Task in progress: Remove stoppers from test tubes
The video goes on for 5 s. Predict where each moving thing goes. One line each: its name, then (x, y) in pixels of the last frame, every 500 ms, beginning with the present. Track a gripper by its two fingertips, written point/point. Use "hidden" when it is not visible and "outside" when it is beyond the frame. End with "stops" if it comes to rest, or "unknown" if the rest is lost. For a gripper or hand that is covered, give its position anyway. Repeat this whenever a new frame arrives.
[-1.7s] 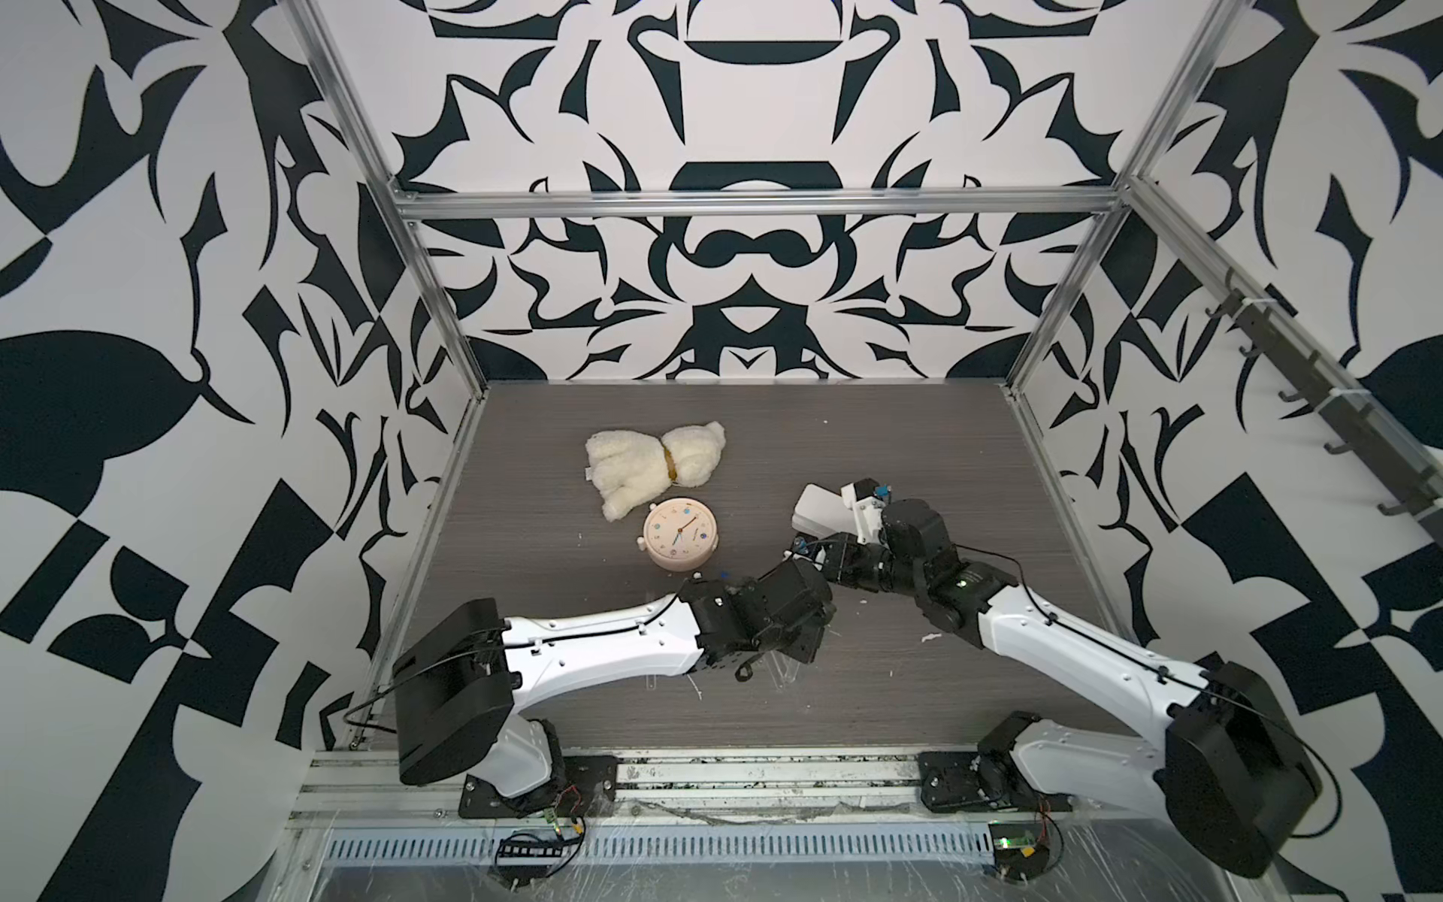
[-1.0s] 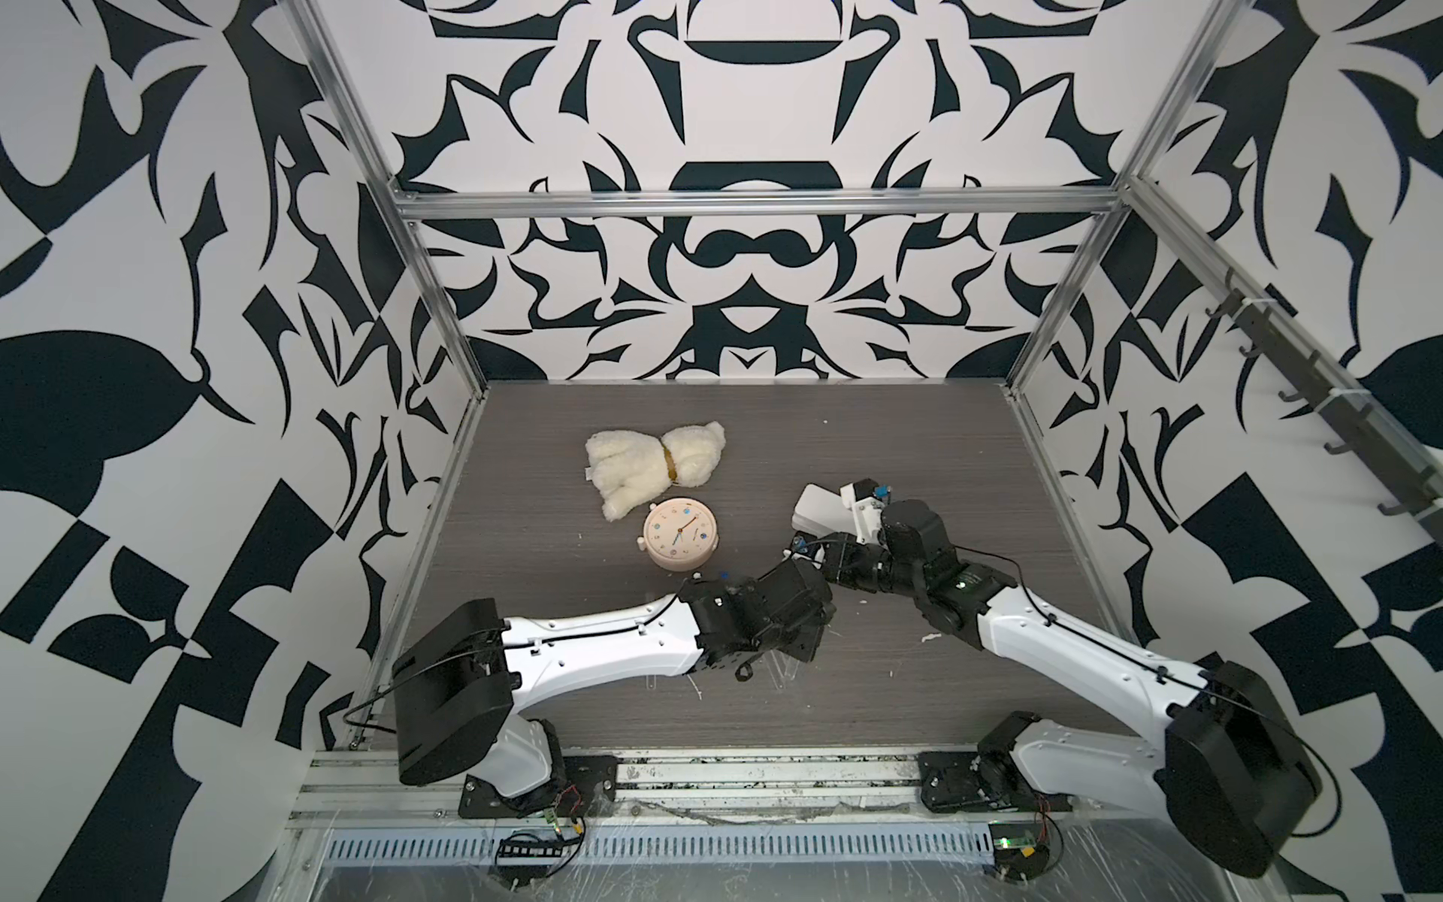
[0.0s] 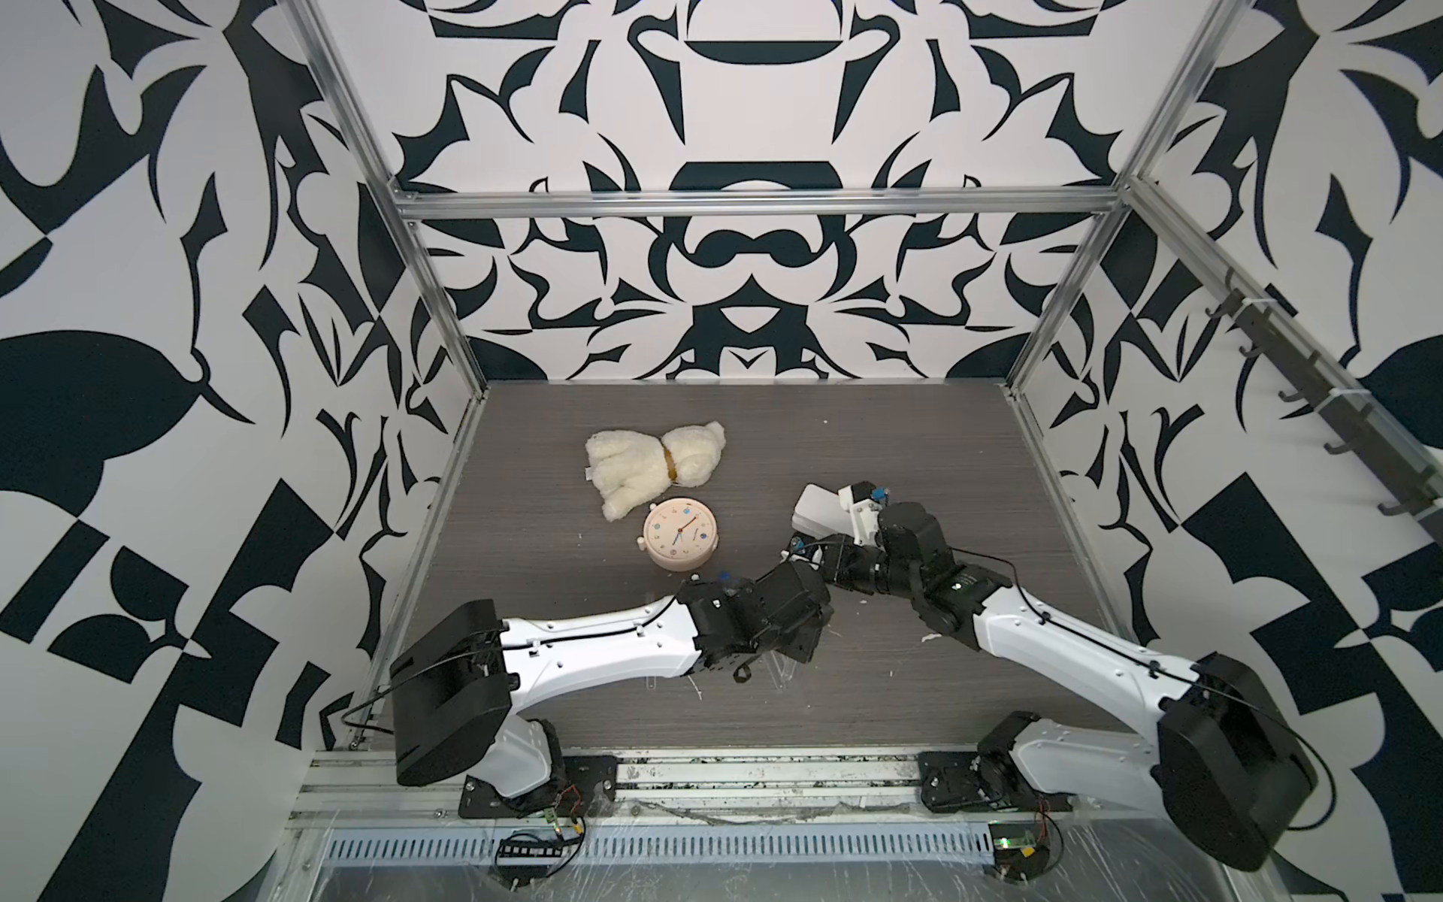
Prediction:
left gripper: (807, 575)/(818, 582) (807, 575)/(818, 582) (807, 575)/(818, 582) (807, 575)/(818, 582) (807, 575)/(818, 582) (804, 576)/(816, 582) (803, 577)/(814, 584) (802, 577)/(813, 584) (778, 584)/(789, 590) (703, 609)/(714, 611) (664, 628)/(675, 628)
right gripper: (814, 550)/(818, 566) (814, 552)/(818, 564) (814, 552)/(818, 564) (814, 552)/(818, 564) (814, 552)/(818, 564) (812, 552)/(816, 563) (812, 550)/(816, 561) (811, 547)/(816, 559) (821, 544)/(825, 555) (863, 538)/(866, 547) (891, 541)/(893, 551)

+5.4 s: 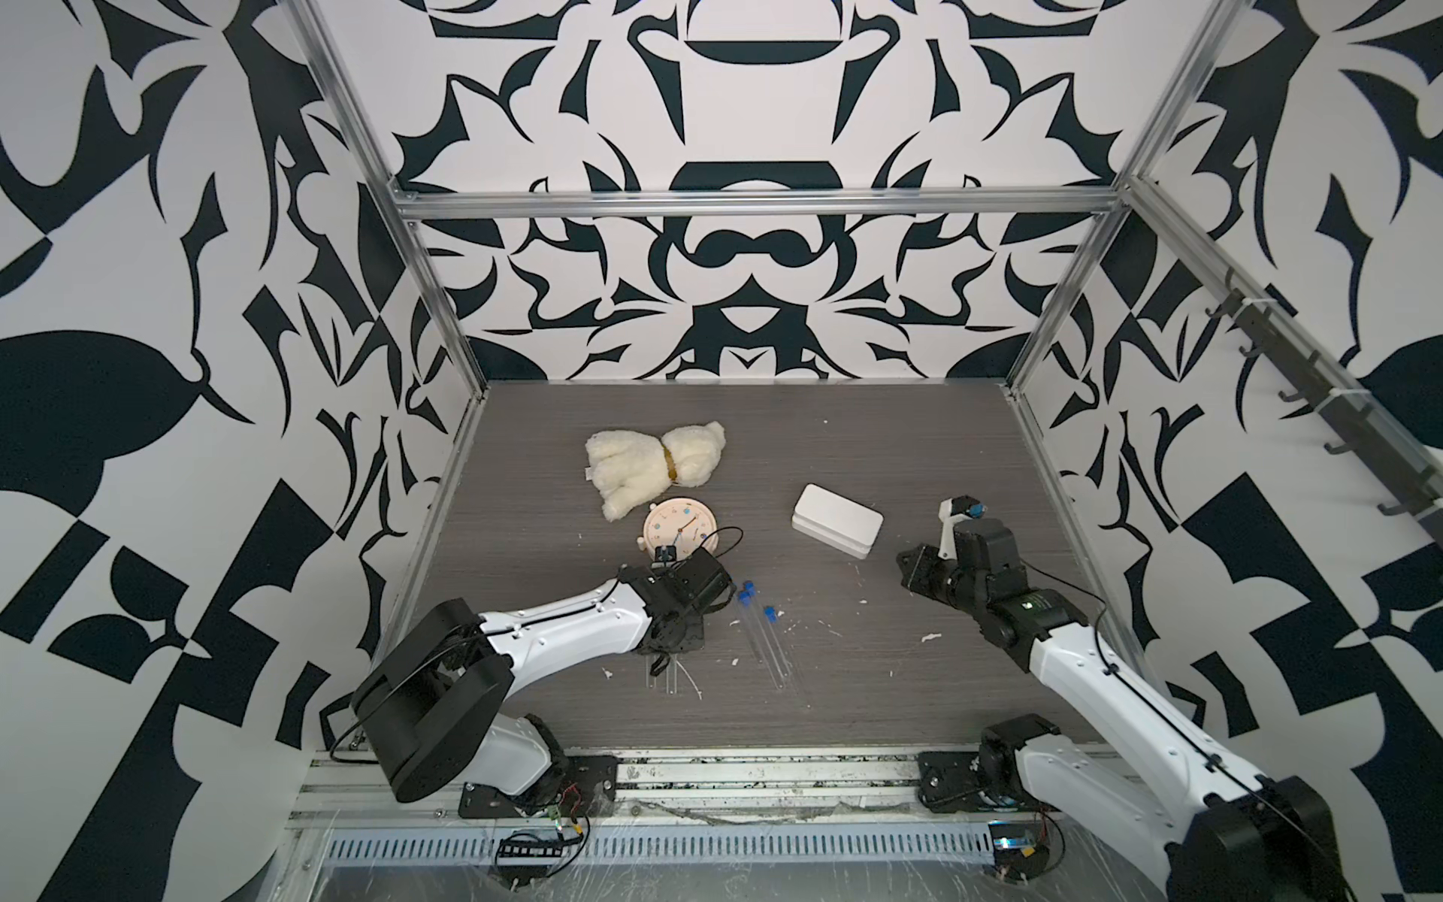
blue stopper: hidden hidden hidden hidden hidden hidden (900, 617) (893, 636) (870, 642) (849, 642) (844, 639)
left gripper: (667, 638)/(679, 638) (669, 642)/(680, 642) (668, 643)/(683, 643) (665, 630)/(685, 630) (666, 618)/(687, 618) (673, 618)/(694, 618) (687, 619)/(707, 619) (726, 625)/(746, 625) (734, 627)/(755, 625) stops
right gripper: (897, 555)/(900, 564) (896, 570)/(897, 581) (894, 585)/(895, 595) (892, 585)/(894, 598) (892, 578)/(894, 594) (896, 557)/(901, 575) (899, 543)/(906, 561) (897, 552)/(904, 571) stops

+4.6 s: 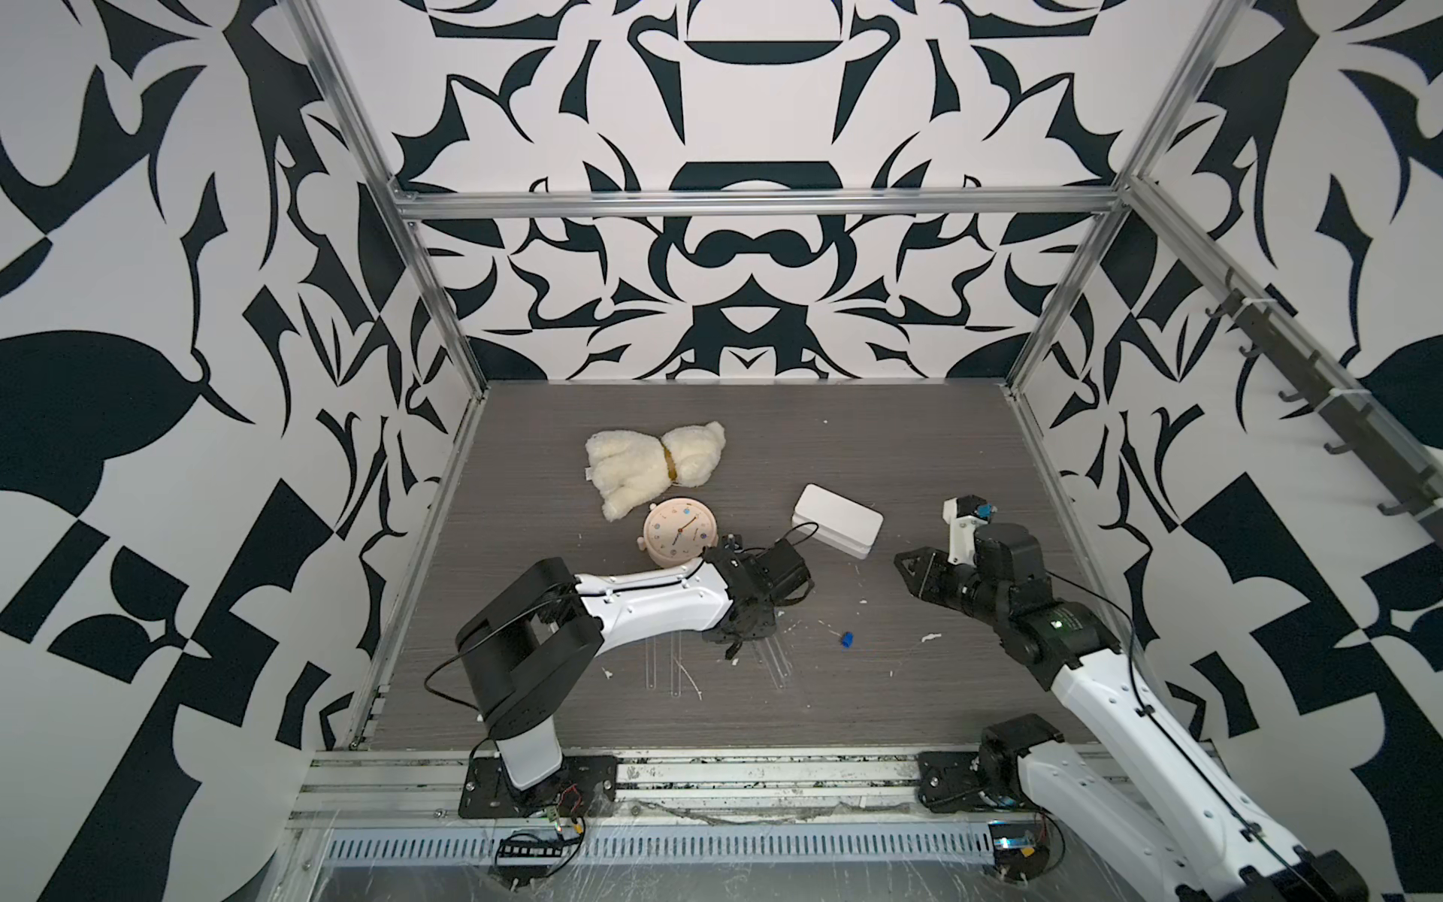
left gripper: (740, 629)/(760, 625) (740, 628)/(758, 623) (733, 632)/(749, 629) (722, 641)/(735, 640) (717, 645)/(728, 645) (717, 645)/(728, 645) (717, 645)/(728, 645) (723, 626)/(735, 627) (753, 599)/(765, 603) (796, 580)/(807, 586) (802, 591)/(813, 598)
right gripper: (893, 555)/(900, 573) (891, 556)/(898, 574) (891, 557)/(897, 575) (891, 557)/(897, 575) (890, 556)/(897, 575) (889, 556)/(896, 574) (888, 555)/(895, 573) (884, 551)/(891, 569) (863, 548)/(869, 566) (830, 543)/(837, 562) (822, 542)/(829, 560)

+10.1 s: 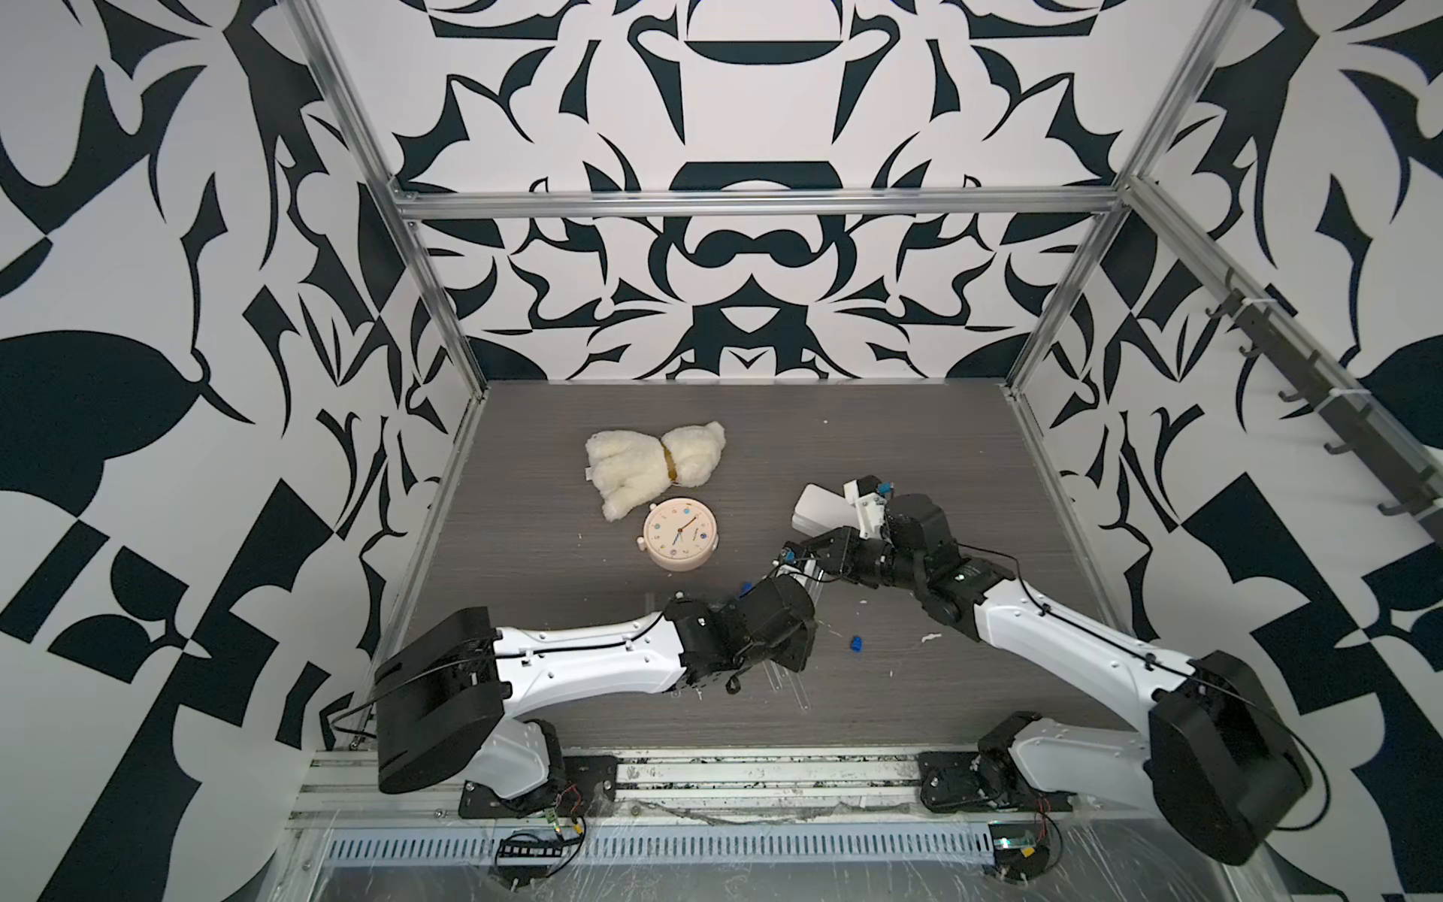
clear test tube: (807, 604) (813, 602) (814, 602) hidden hidden hidden hidden hidden hidden hidden (695, 656)
left gripper: (803, 595)/(814, 602) (805, 595)/(816, 602) (805, 595)/(816, 602) (798, 601)/(809, 607) (757, 615)/(769, 620) (709, 632)/(720, 633) (690, 643)/(701, 643) stops
right gripper: (807, 548)/(812, 559) (809, 548)/(814, 559) (809, 548)/(814, 559) (811, 530)/(816, 539) (838, 529)/(842, 538) (871, 533)/(875, 542) (887, 548)/(892, 557) (886, 568)/(888, 577) (879, 580)/(882, 589) stops

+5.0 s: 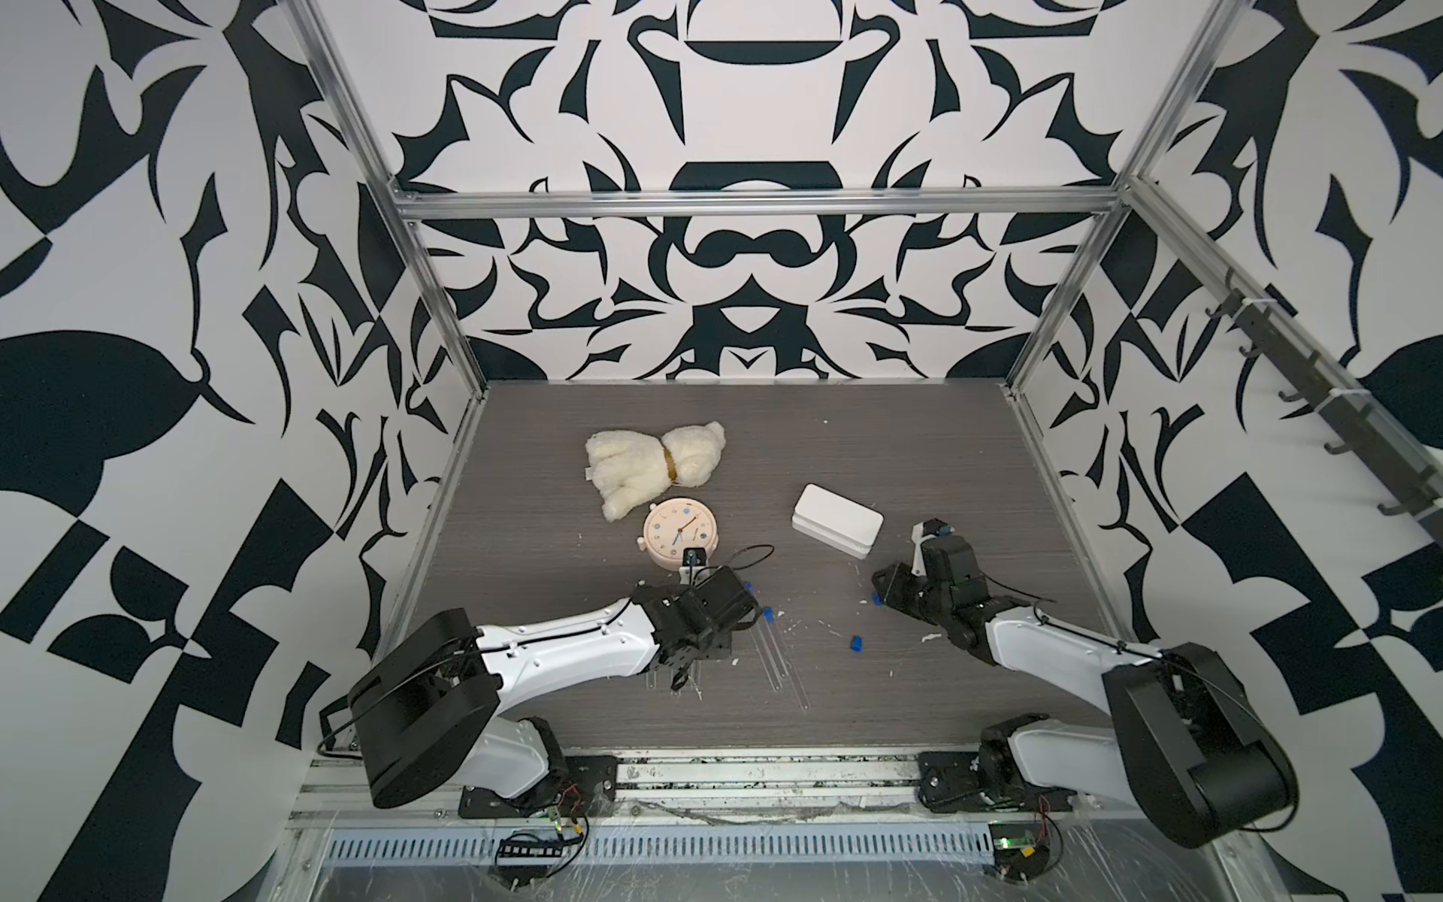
left gripper: (685, 643)/(706, 643) (688, 638)/(708, 638) (723, 630)/(744, 630) (741, 633)/(761, 631) (750, 635)/(770, 631) (755, 637)/(775, 632) (754, 639)/(772, 634) (746, 643)/(760, 640) stops
right gripper: (873, 577)/(879, 595) (875, 575)/(879, 593) (881, 552)/(888, 570) stops

